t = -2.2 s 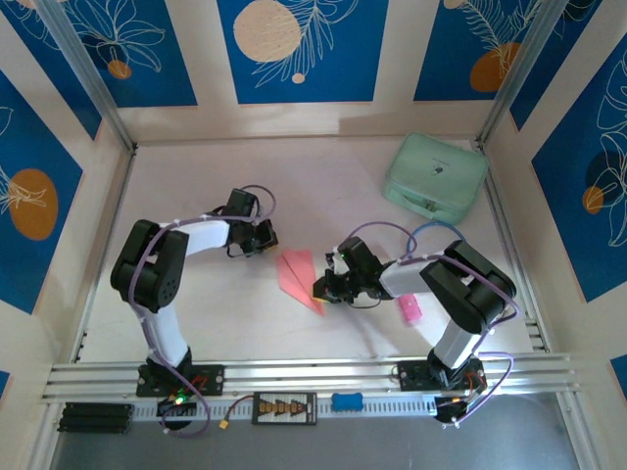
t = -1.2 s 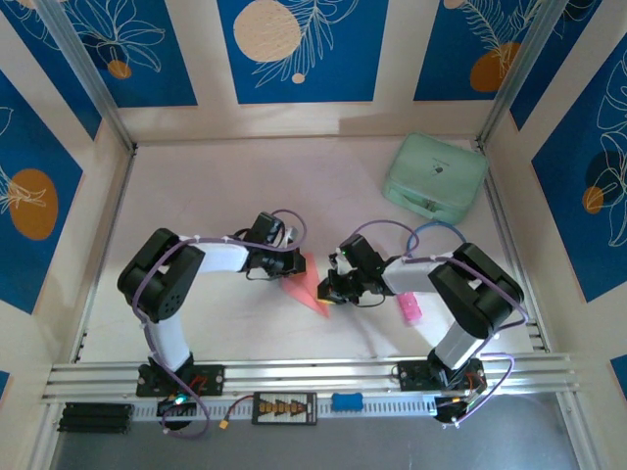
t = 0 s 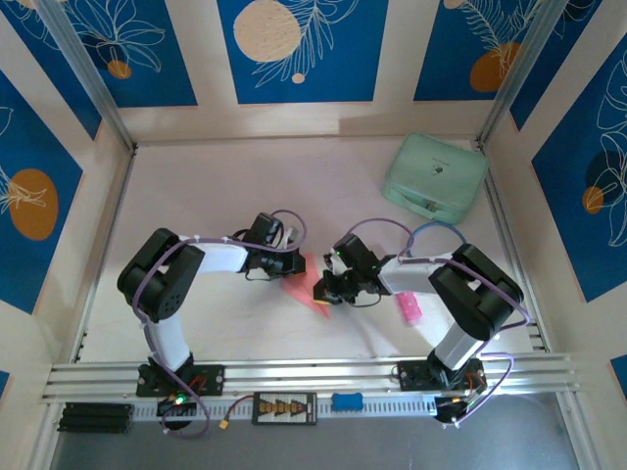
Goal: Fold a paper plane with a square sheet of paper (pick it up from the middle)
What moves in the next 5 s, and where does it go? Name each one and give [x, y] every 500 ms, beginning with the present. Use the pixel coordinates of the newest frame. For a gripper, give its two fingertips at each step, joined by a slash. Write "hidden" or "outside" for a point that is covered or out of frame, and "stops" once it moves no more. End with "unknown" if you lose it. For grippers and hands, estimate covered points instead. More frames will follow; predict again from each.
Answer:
robot's right gripper: [314, 298]/[315, 298] [318, 302]/[318, 302] [322, 311]/[322, 311] [334, 321]/[334, 321] [310, 290]/[310, 290] [312, 298]/[313, 298] [326, 293]/[331, 295] [325, 307]/[335, 313] [324, 316]/[329, 319] [309, 300]/[310, 300] [318, 307]/[319, 308]

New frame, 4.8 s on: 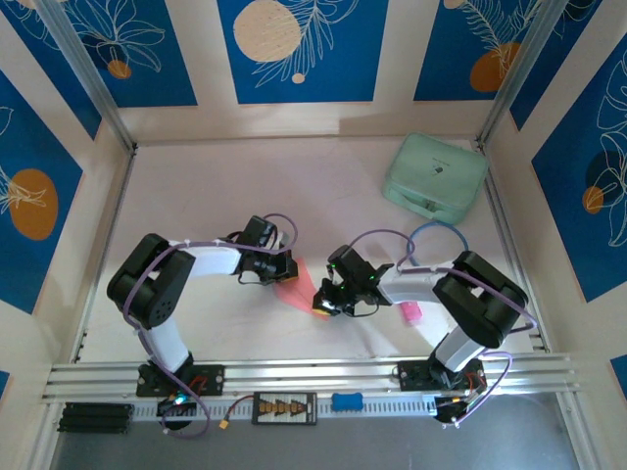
pink folded paper: [296, 285] [296, 285] [295, 285] [295, 285] [295, 284] [295, 284] [295, 284] [295, 283] [296, 281] [304, 265] [312, 254]
robot's left gripper: [296, 276]/[297, 275] [294, 276]/[295, 275] [294, 275]/[295, 275] [295, 275]/[296, 274] [296, 274]/[296, 274] [296, 274]/[296, 274] [296, 274]/[296, 274] [295, 274]/[296, 274] [295, 274]/[295, 274] [280, 258]/[293, 253] [257, 241]/[274, 236]
robot's right gripper: [315, 308]/[316, 308] [322, 311]/[324, 312] [325, 306]/[333, 312] [324, 311]/[332, 316] [323, 315]/[331, 320] [321, 315]/[328, 320] [318, 310]/[325, 315] [312, 305]/[319, 309] [312, 304]/[315, 305] [317, 300]/[318, 300] [331, 268]/[333, 268]

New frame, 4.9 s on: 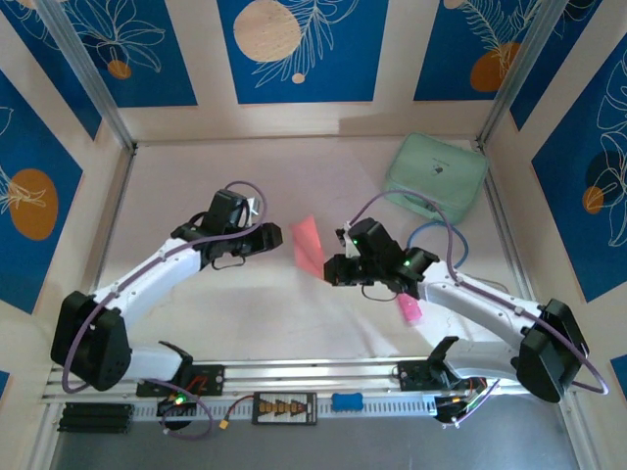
pink folded paper: [311, 253] [318, 261] [317, 271] [316, 274] [315, 277] stops
robot's left gripper: [263, 243]/[279, 239] [224, 238]/[247, 229] [203, 242]/[226, 231] [236, 240]/[245, 235] [258, 249]/[262, 245] [268, 252]/[273, 250] [297, 258]/[299, 257] [306, 265]/[307, 265] [305, 272]/[305, 271] stops
robot's right gripper: [325, 273]/[326, 273] [349, 264]/[352, 263] [308, 302]/[318, 292] [324, 283]/[327, 283] [314, 297]/[317, 298] [302, 297]/[305, 299] [324, 274]/[330, 278] [332, 276]/[339, 281] [330, 281]/[339, 288] [328, 281]/[336, 288] [324, 281]/[331, 288]

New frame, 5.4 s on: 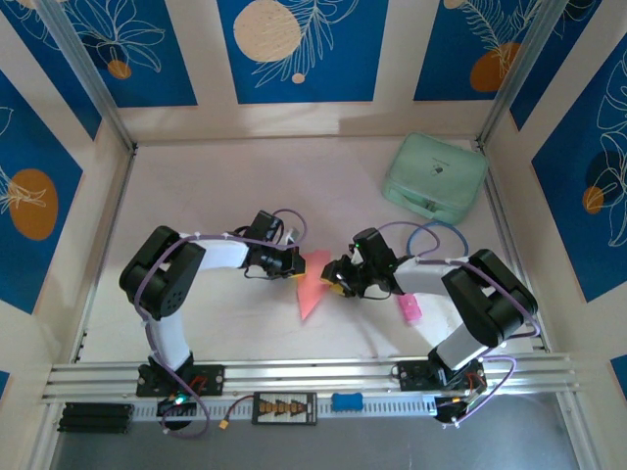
robot's right gripper: [323, 278]/[331, 285] [322, 270]/[329, 276] [320, 262]/[326, 268] [323, 268]/[330, 275] [322, 267]/[327, 271] [328, 275]/[329, 276] [327, 281]/[329, 283] [324, 277]/[330, 283] [321, 273]/[327, 279] stops

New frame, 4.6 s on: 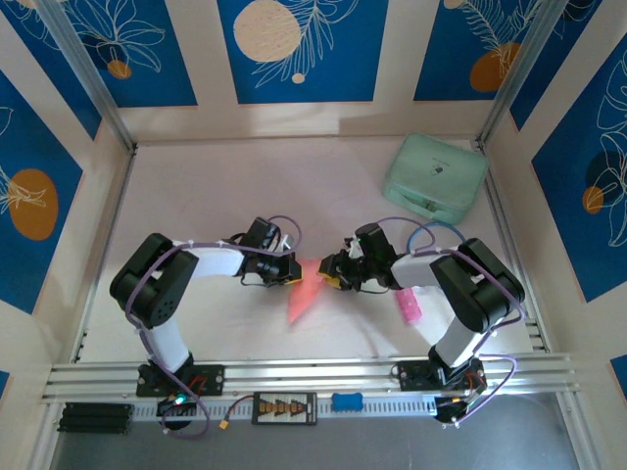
pink folded paper: [306, 287] [306, 287] [308, 284] [312, 277] stops
robot's left gripper: [301, 279]/[302, 279] [301, 279]/[302, 279] [301, 272]/[303, 272] [304, 283]/[316, 287] [305, 294]/[317, 303] [302, 293]/[308, 298] [301, 292]/[307, 297] [301, 293]/[306, 297] [302, 295]/[303, 296] [300, 298]/[301, 298] [299, 300]/[300, 301]
robot's right gripper: [319, 272]/[325, 278] [319, 272]/[326, 278] [322, 274]/[324, 276] [330, 266]/[330, 266] [332, 269]/[332, 270] [332, 270]/[332, 270] [332, 270]/[332, 270] [332, 270]/[332, 270] [331, 268]/[334, 271] [349, 263]/[356, 272] [356, 269]/[363, 279]

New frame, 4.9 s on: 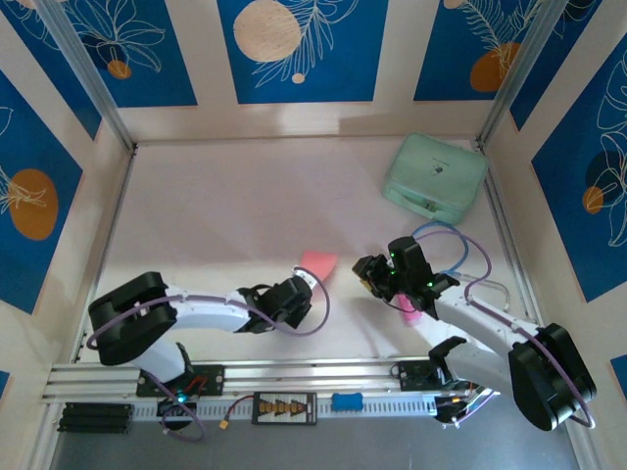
robot's right gripper: [356, 269]/[363, 278] [352, 271]/[359, 280] [339, 272]/[343, 276] [325, 274]/[327, 275] [314, 278]/[315, 278] stops

